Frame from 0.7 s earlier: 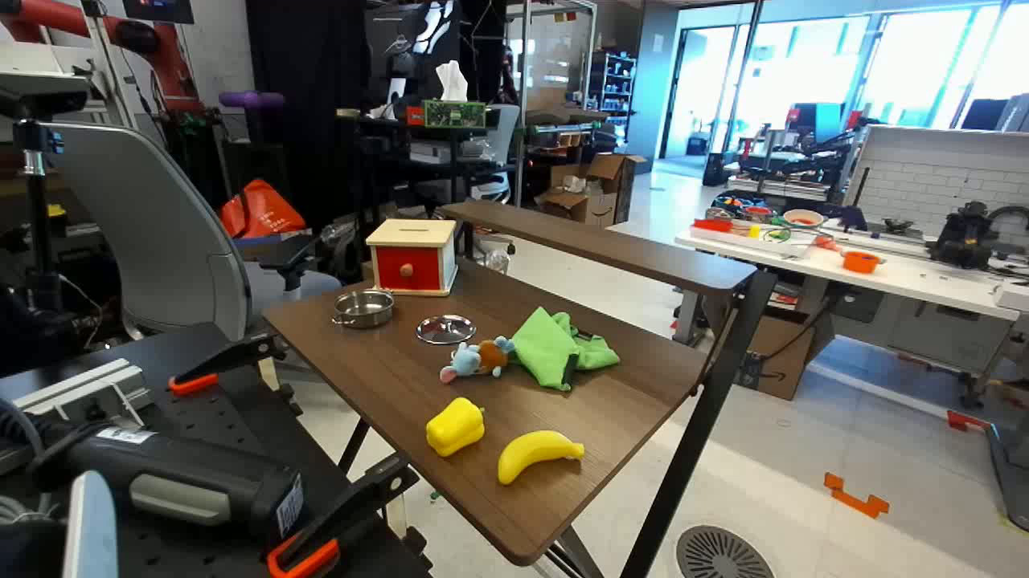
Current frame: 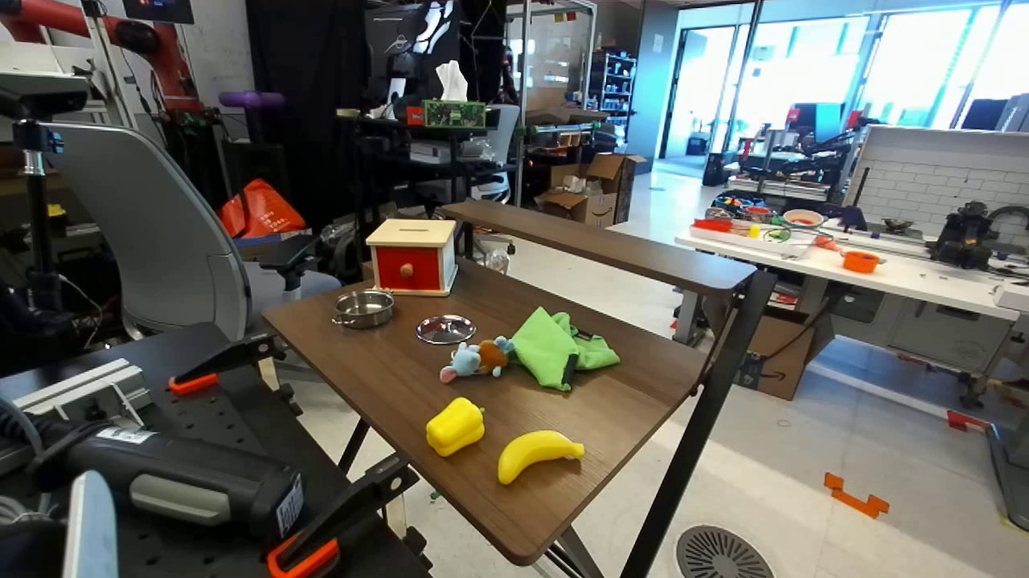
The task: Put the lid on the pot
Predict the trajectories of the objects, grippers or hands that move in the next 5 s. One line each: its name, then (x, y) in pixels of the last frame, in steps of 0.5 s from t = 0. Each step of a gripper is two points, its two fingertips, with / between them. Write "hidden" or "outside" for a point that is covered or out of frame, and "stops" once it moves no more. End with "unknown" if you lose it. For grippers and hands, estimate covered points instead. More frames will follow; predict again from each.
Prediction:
shiny metal lid: (445, 329) (445, 329) (445, 329) (445, 329) (445, 329) (445, 329) (445, 329) (451, 329) (461, 329) (472, 301) (433, 269)
gripper: outside outside (418, 163)/(345, 152) (443, 260)/(382, 250) (467, 292)/(412, 286) (467, 313)/(415, 305) (464, 325)/(416, 317) (455, 326)/(436, 323) (467, 326)/(456, 324) (481, 301)/(470, 299) (443, 261)/(432, 259)

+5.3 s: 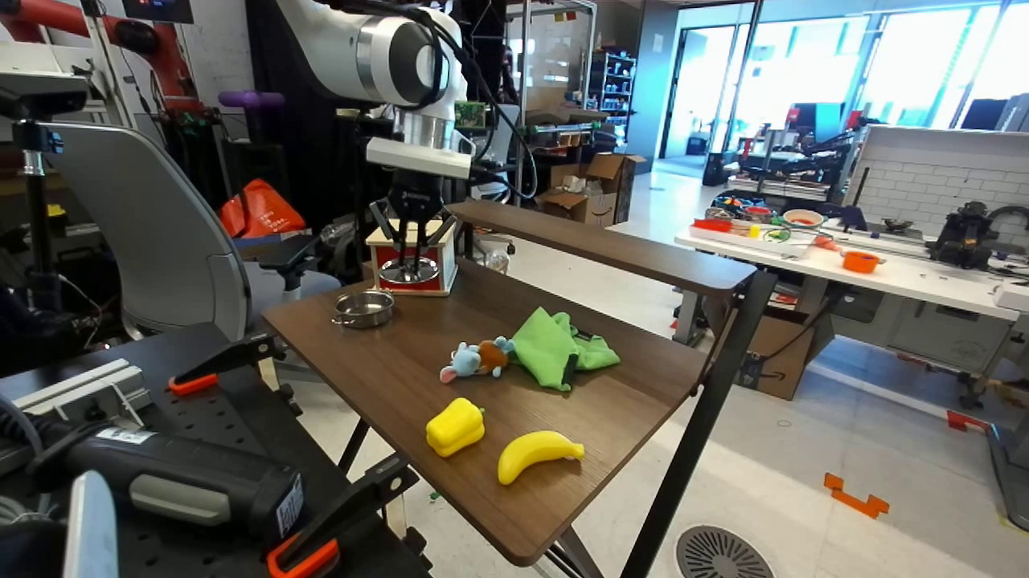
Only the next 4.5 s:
shiny metal lid: (408, 271) (374, 296) (363, 303) (354, 302) (350, 300) (350, 300) stops
gripper: (417, 266)/(406, 265) (383, 292)/(372, 290) (372, 301)/(361, 300) (364, 296)/(353, 295) (359, 296)/(348, 295) (360, 296)/(348, 294) (357, 297)/(346, 295) (349, 299)/(338, 298) (354, 300)/(342, 299) (357, 302)/(346, 301)

